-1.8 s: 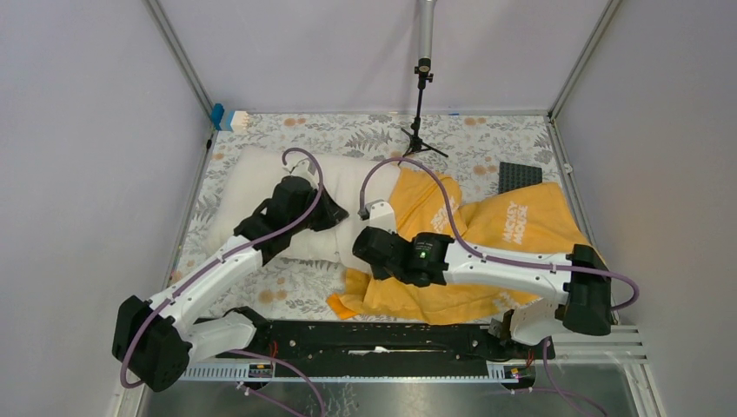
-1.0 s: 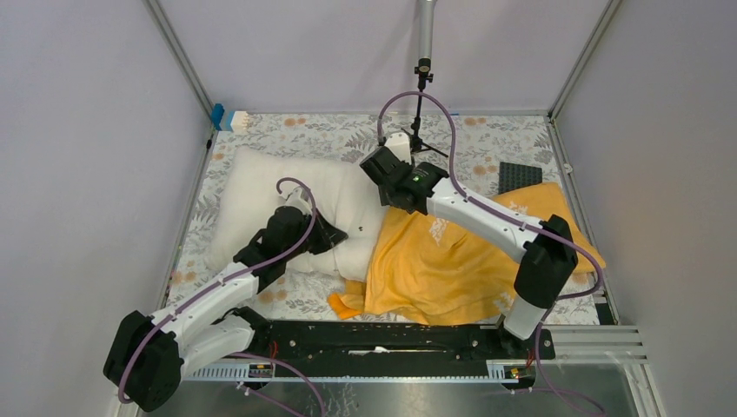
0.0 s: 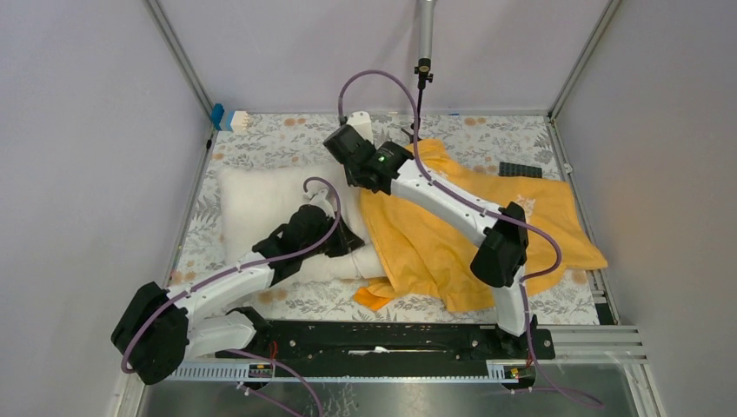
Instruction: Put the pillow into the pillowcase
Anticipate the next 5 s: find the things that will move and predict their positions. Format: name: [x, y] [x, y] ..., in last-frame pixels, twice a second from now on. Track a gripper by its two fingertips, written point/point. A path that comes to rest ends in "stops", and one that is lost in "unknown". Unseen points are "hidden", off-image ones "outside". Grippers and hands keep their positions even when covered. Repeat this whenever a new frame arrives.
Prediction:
white pillow: [336, 219] [342, 217] [348, 216] [352, 214] [366, 210] [364, 210] [362, 212] [364, 223] [367, 232] stops
yellow pillowcase: [472, 229] [477, 226] [482, 223] [484, 225] [484, 235] [480, 240] [477, 242] [481, 248] [488, 253] stops
robot's left gripper: [363, 243]/[363, 243] [374, 228]/[374, 228] [378, 220]/[379, 220] [380, 218]/[380, 218] [383, 220]/[383, 219] [348, 200]/[368, 194] [330, 152]/[360, 143] [367, 198]/[369, 197] [373, 204]/[373, 204] [372, 204]/[372, 204] [365, 200]/[365, 200]
robot's right gripper: [360, 172]/[360, 172] [388, 190]/[407, 188] [401, 264]/[428, 261] [404, 265]/[404, 265] [379, 274]/[382, 273] [386, 203]/[421, 203] [397, 164]/[431, 167] [390, 166]/[421, 165] [392, 184]/[420, 179] [411, 172]/[411, 172] [365, 179]/[365, 179]

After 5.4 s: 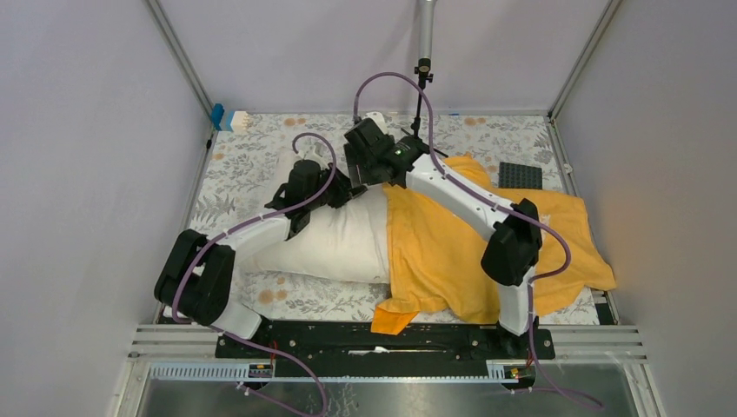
white pillow: [363, 228] [363, 228] [363, 228] [369, 214] [381, 193] [405, 157] [401, 141] [395, 136] [398, 140] [389, 144] [378, 143]
yellow pillowcase: [486, 247] [486, 247] [486, 247] [486, 242] [486, 234] [490, 216] [498, 218] [501, 218] [500, 220] [491, 228] [467, 236]
robot's left gripper: [365, 189]/[365, 189] [365, 190]/[365, 190] [367, 189]/[367, 189] [355, 185]/[366, 178] [303, 154]/[322, 145] [304, 216]/[317, 203] [343, 246]/[347, 223] [402, 247]/[399, 222] [429, 232]/[425, 215] [391, 175]/[391, 175] [333, 111]/[333, 111]
robot's right gripper: [357, 179]/[382, 173] [371, 201]/[404, 186] [368, 222]/[398, 206] [383, 207]/[383, 207] [402, 163]/[402, 163] [436, 123]/[436, 123] [446, 107]/[446, 107] [449, 104]/[449, 104] [452, 107]/[452, 107] [449, 124]/[449, 124] [449, 144]/[449, 144]

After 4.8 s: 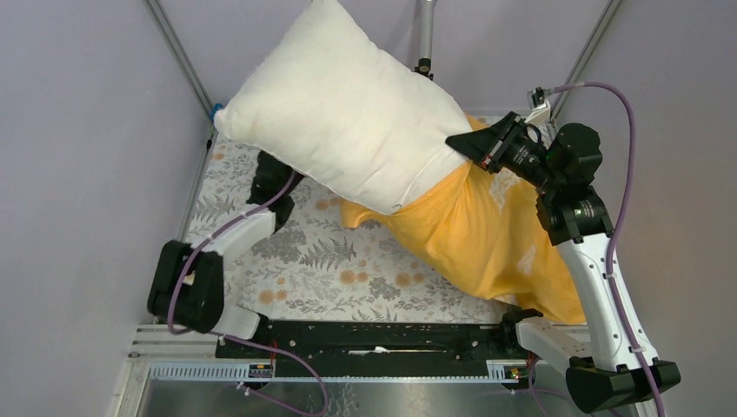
white pillow: [382, 145] [373, 142] [360, 166] [354, 179] stops
yellow pillowcase: [484, 233] [450, 241] [440, 253] stops
robot's left gripper: [350, 129]/[350, 129] [327, 114]/[327, 114] [314, 156]/[314, 156] [313, 184]/[313, 184] stops
robot's right gripper: [448, 139]/[448, 139] [429, 161]/[429, 161] [406, 186]/[410, 187] [403, 191]/[422, 193] [415, 190]/[437, 191] [416, 204]/[437, 204] [426, 203]/[446, 203] [421, 203]/[441, 203] [431, 206]/[447, 205] [422, 199]/[435, 199] [428, 195]/[434, 195]

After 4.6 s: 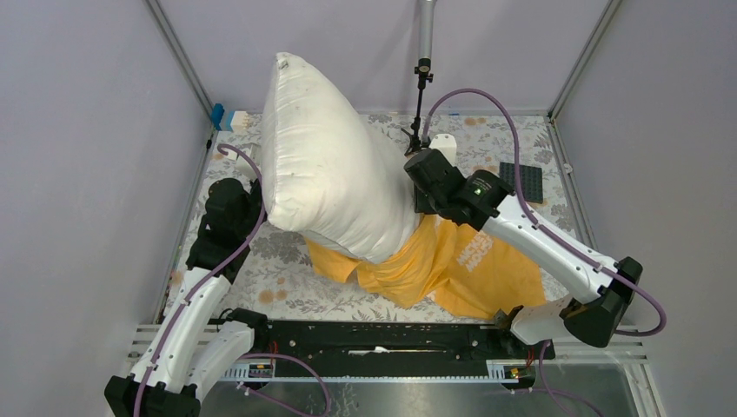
white pillow: [351, 181] [353, 176] [355, 163] [362, 133] [371, 114] [379, 122] [380, 151] [376, 153] [377, 153] [376, 154] [370, 158]
yellow pillowcase: [442, 257] [442, 256] [441, 251] [435, 235] [402, 225] [350, 252] [380, 263] [379, 265] [379, 267] [379, 268] [376, 273]
robot's left gripper: [315, 186]/[315, 186] [316, 183]/[316, 183] [315, 167]/[315, 167] [309, 115]/[309, 115] [328, 118]/[328, 118] [348, 108]/[348, 108] [341, 150]/[341, 150] [336, 151]/[336, 151] [337, 151]/[337, 151] [338, 152]/[338, 152] [347, 161]/[347, 161]
robot's right gripper: [420, 199]/[433, 198] [430, 192]/[434, 192] [423, 158]/[423, 158] [417, 154]/[417, 154] [424, 104]/[424, 104] [426, 122]/[426, 122] [431, 171]/[431, 171] [419, 200]/[423, 199] [423, 231]/[439, 226] [424, 246]/[424, 246] [394, 252]/[395, 251]

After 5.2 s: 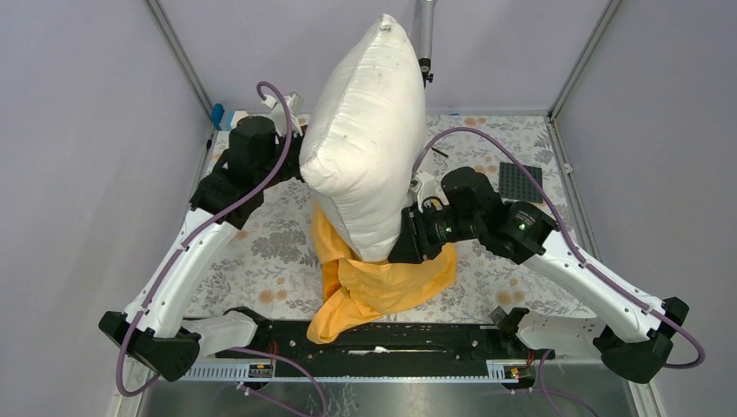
white pillow: [368, 159] [378, 156] [389, 154] [382, 154] [379, 154] [380, 154] [378, 151] [389, 148] [379, 171] [364, 161] [365, 161]
yellow pillowcase: [375, 274] [375, 272] [377, 266] [377, 265] [377, 265] [377, 264] [404, 252] [332, 212] [421, 194] [418, 206] [418, 206]
robot's left gripper: [347, 162]/[347, 162] [345, 159]/[345, 159] [335, 154]/[335, 154] [335, 154]/[335, 154] [334, 160]/[334, 160] [335, 159]/[335, 159] [337, 158]/[337, 158] [331, 135]/[332, 135] [328, 159]/[328, 159] [310, 151]/[310, 151] [313, 150]/[313, 150]
robot's right gripper: [388, 259]/[393, 255] [402, 246]/[402, 246] [432, 206]/[455, 203] [441, 173]/[460, 176] [433, 180]/[447, 181] [432, 168]/[435, 168] [448, 134]/[448, 134] [450, 130]/[450, 130] [428, 138]/[428, 138] [415, 134]/[439, 135] [421, 174]/[446, 173]

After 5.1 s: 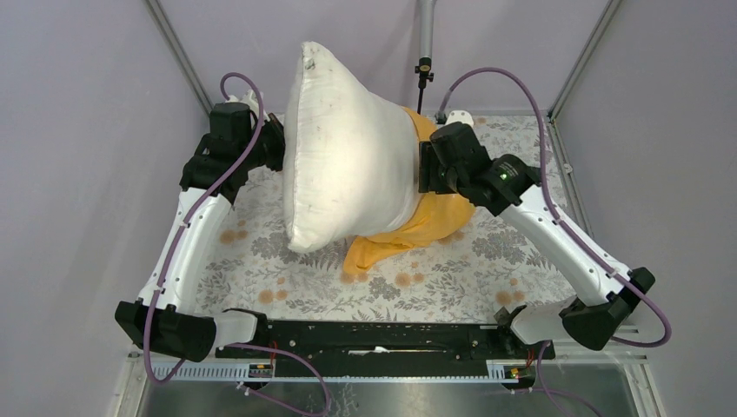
white pillow: [365, 161] [355, 150] [357, 136] [372, 162] [369, 165] [368, 162] [397, 132] [417, 117] [417, 114] [417, 111] [407, 111]
yellow pillowcase: [418, 206] [407, 212] [334, 218] [406, 250] [417, 259] [420, 259] [404, 234] [408, 219] [410, 214] [412, 208] [409, 199]
robot's left gripper: [313, 150]/[313, 150] [308, 141]/[308, 141] [299, 104]/[299, 104] [318, 139]/[318, 139] [319, 152]/[320, 152] [319, 150]/[319, 150] [308, 110]/[309, 110] [306, 57]/[306, 57] [312, 32]/[312, 31] [330, 43]/[330, 43] [324, 49]/[324, 49]
robot's right gripper: [421, 179]/[445, 178] [410, 160]/[410, 160] [409, 164]/[409, 164] [426, 178]/[426, 178] [412, 208]/[414, 207] [407, 197]/[407, 197] [427, 152]/[427, 152] [459, 114]/[459, 114] [478, 119]/[478, 119] [506, 76]/[506, 76] [501, 74]/[501, 74]

